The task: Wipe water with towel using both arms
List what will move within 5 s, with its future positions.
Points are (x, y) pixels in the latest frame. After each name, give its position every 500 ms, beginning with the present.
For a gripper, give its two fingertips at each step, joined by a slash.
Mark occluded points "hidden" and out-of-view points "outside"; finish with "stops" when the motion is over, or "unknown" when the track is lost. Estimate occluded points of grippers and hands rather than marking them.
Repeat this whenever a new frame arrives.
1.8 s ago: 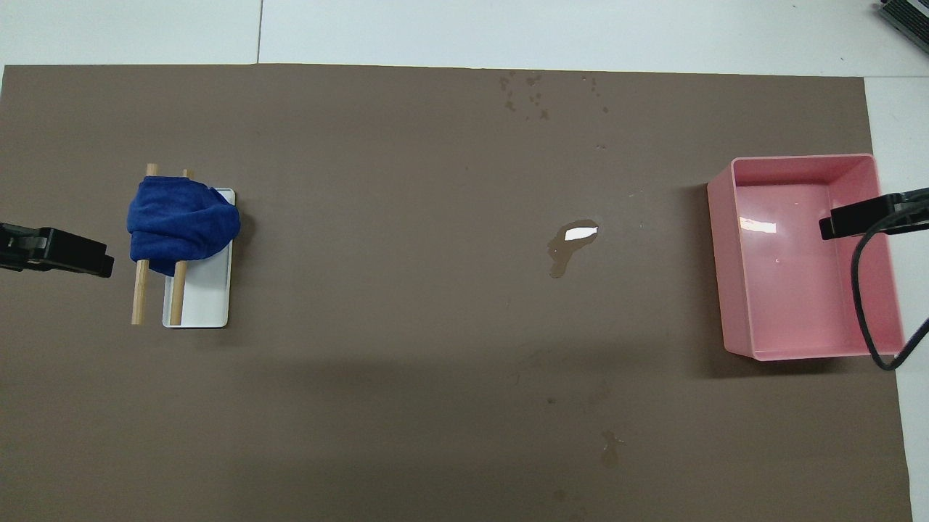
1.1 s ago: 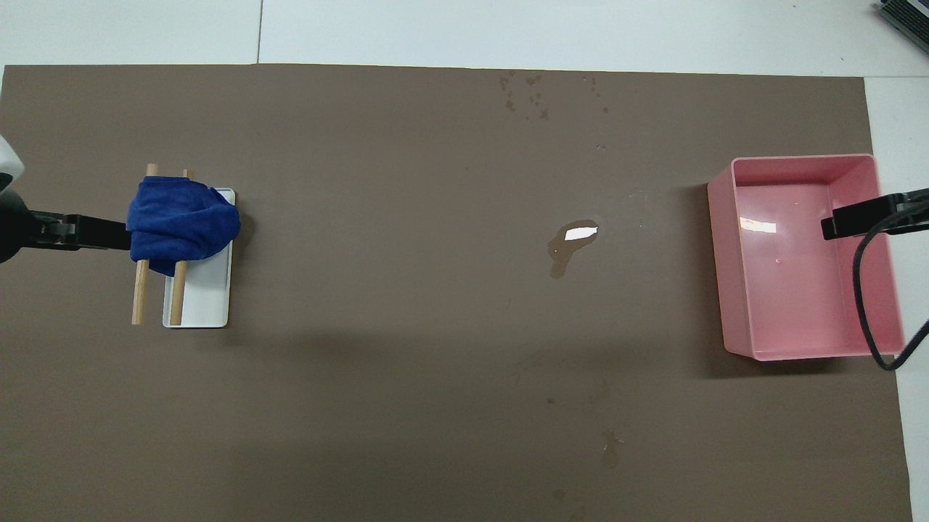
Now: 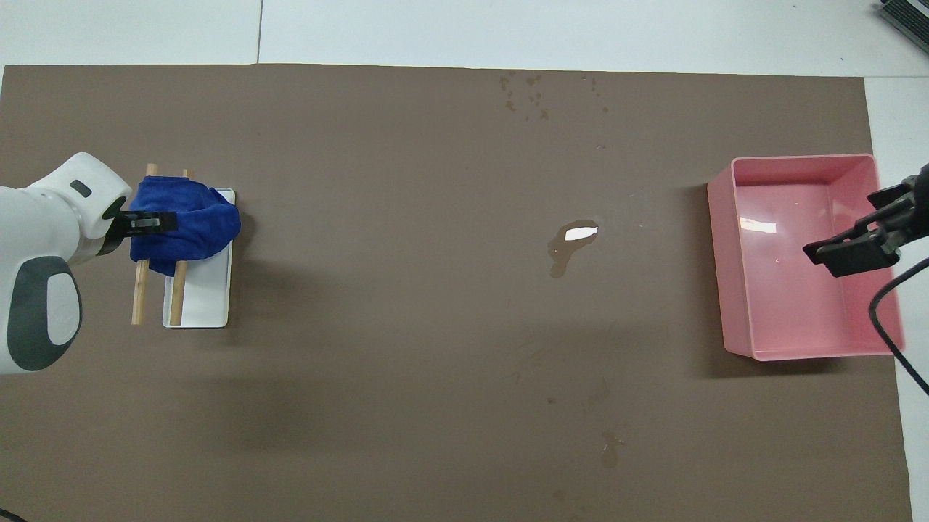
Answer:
blue towel: (183, 222) (186, 220) (182, 218) (228, 235) (293, 262) (390, 293) (441, 307) (459, 309) (462, 308) (497, 296) (574, 266)
robot's left gripper: (165, 218)/(118, 221) (150, 216)/(131, 218) (141, 212)/(132, 212) (145, 209)/(136, 212) (262, 243)/(255, 250) (369, 269)/(365, 279) (412, 280)/(410, 292) (447, 304)/(444, 316) (447, 299)/(444, 311) (438, 284)/(429, 325) (353, 225)/(307, 283)
robot's right gripper: (876, 204)/(814, 251) (791, 197)/(757, 269) (663, 231)/(638, 304) (620, 235)/(589, 306) (559, 240)/(517, 304) (506, 262)/(465, 329) (497, 269)/(453, 332) (489, 276)/(450, 330) (467, 298)/(454, 316) (510, 286)/(500, 300) (591, 251)/(582, 265)

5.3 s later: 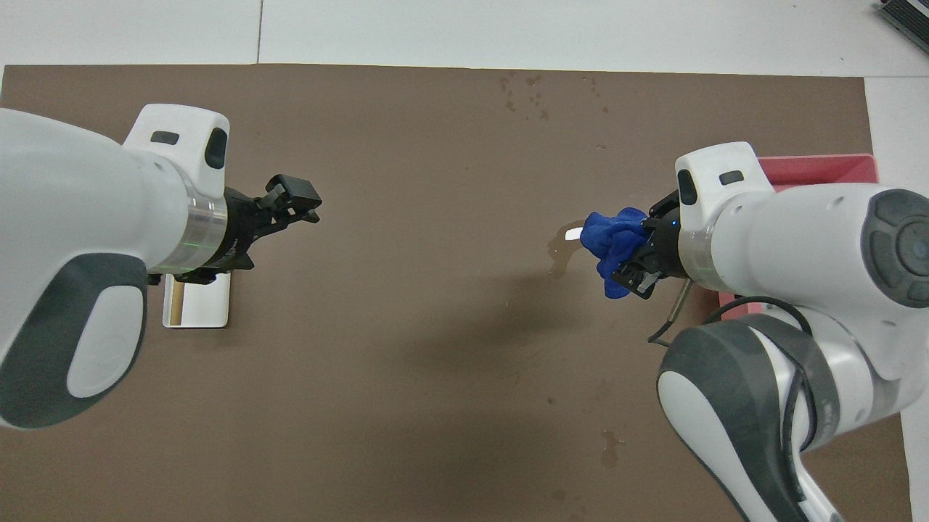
blue towel: (618, 248) (597, 248) (573, 240) (545, 229) (549, 223) (551, 224) (560, 229) (559, 249) (545, 272) (548, 273) (583, 246)
robot's left gripper: (303, 213)/(243, 255) (168, 230)/(91, 238) (114, 244)/(33, 242) (111, 256)/(28, 251) (106, 269)/(22, 265) stops
robot's right gripper: (630, 233)/(622, 246) (609, 233)/(601, 244) (585, 225)/(577, 234) (551, 211)/(543, 220) (555, 206)/(547, 214) (558, 207)/(550, 214) (562, 217)/(556, 222) (564, 240)/(557, 244) (549, 273)/(542, 276) (546, 273)/(541, 276) (601, 227)/(598, 231)

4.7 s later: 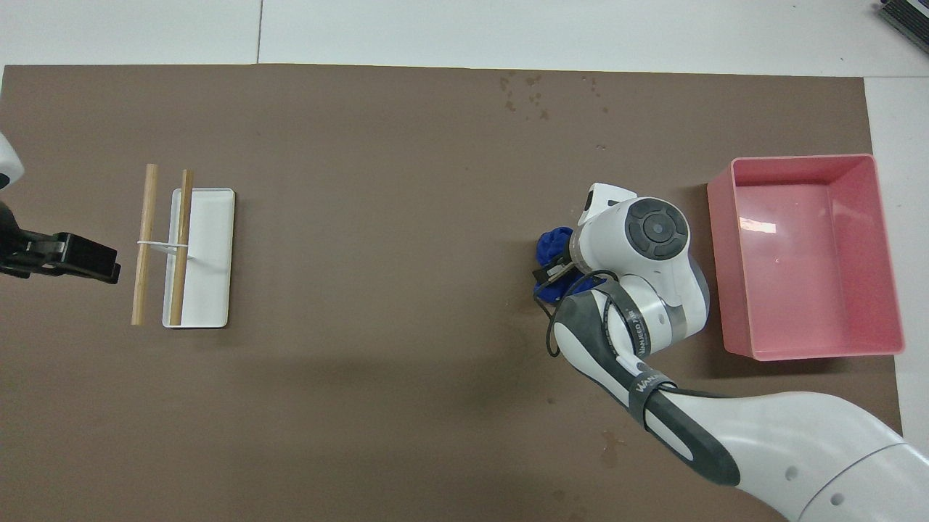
blue towel: (562, 264) (594, 237) (599, 233) (557, 263) (520, 289) (548, 277) (599, 254) (628, 240) (686, 243) (803, 231) (834, 232)
robot's left gripper: (107, 272)/(23, 268) (107, 272)/(23, 268) (107, 272)/(23, 268) (107, 272)/(23, 268) (107, 272)/(23, 268) (104, 244)/(19, 240) (106, 237)/(23, 234) stops
robot's right gripper: (565, 257)/(561, 260) (605, 216)/(602, 220) (606, 219)/(602, 222) (560, 248)/(555, 250) (519, 281)/(514, 283) (554, 264)/(551, 266) (600, 248)/(596, 250) (632, 233)/(628, 236) (686, 236)/(681, 239) (809, 224)/(804, 227) (842, 223)/(838, 226)

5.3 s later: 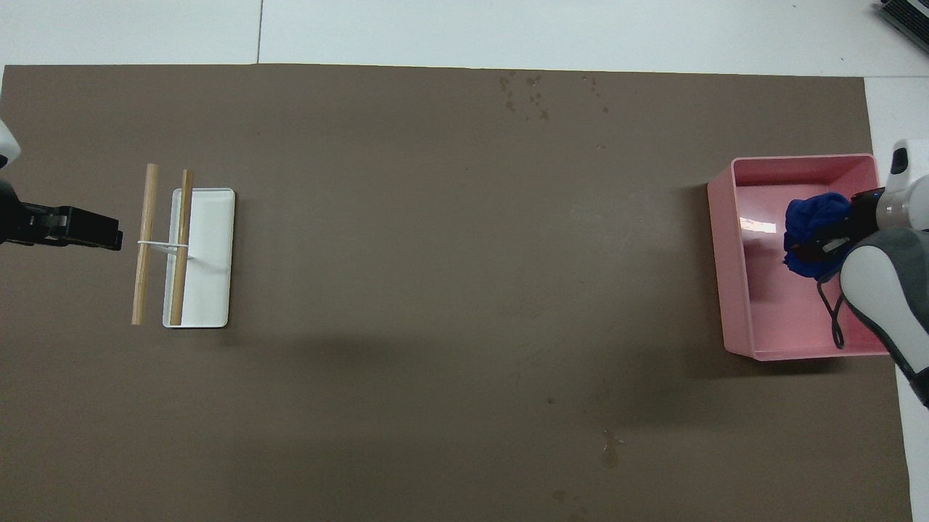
blue towel: (819, 235) (802, 239) (776, 232) (768, 229) stops
robot's right gripper: (819, 226)/(815, 229) (801, 230)/(798, 233) (816, 219)/(787, 242) (827, 214)/(785, 248) (832, 213)/(783, 252) (797, 225)/(737, 259) (792, 245)/(720, 271) (802, 257)/(726, 280) (809, 267)/(730, 284) (832, 257)/(753, 269) (831, 232)/(753, 243)

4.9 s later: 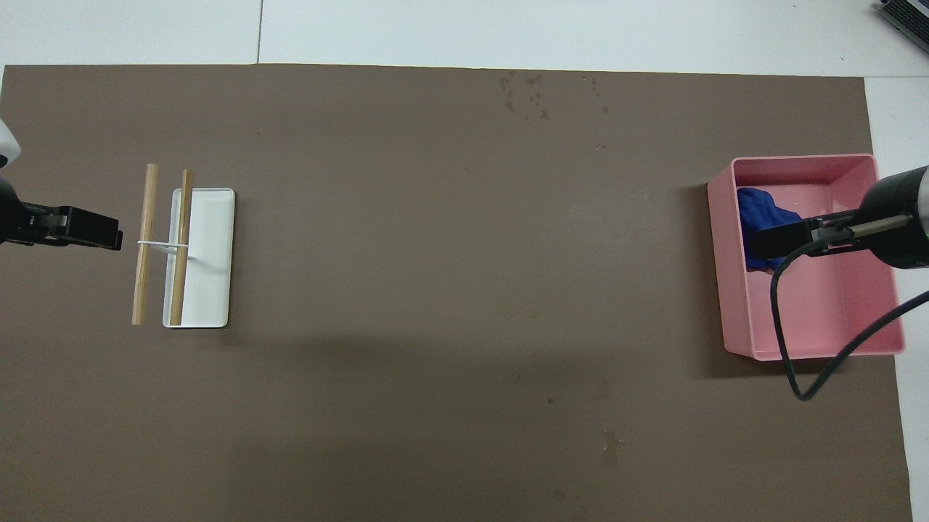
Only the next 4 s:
robot's right gripper: (835, 236)/(756, 247) (822, 231)/(746, 242) (840, 230)/(762, 240) (866, 231)/(786, 239) (861, 231)/(783, 238) (865, 226)/(787, 232) stops

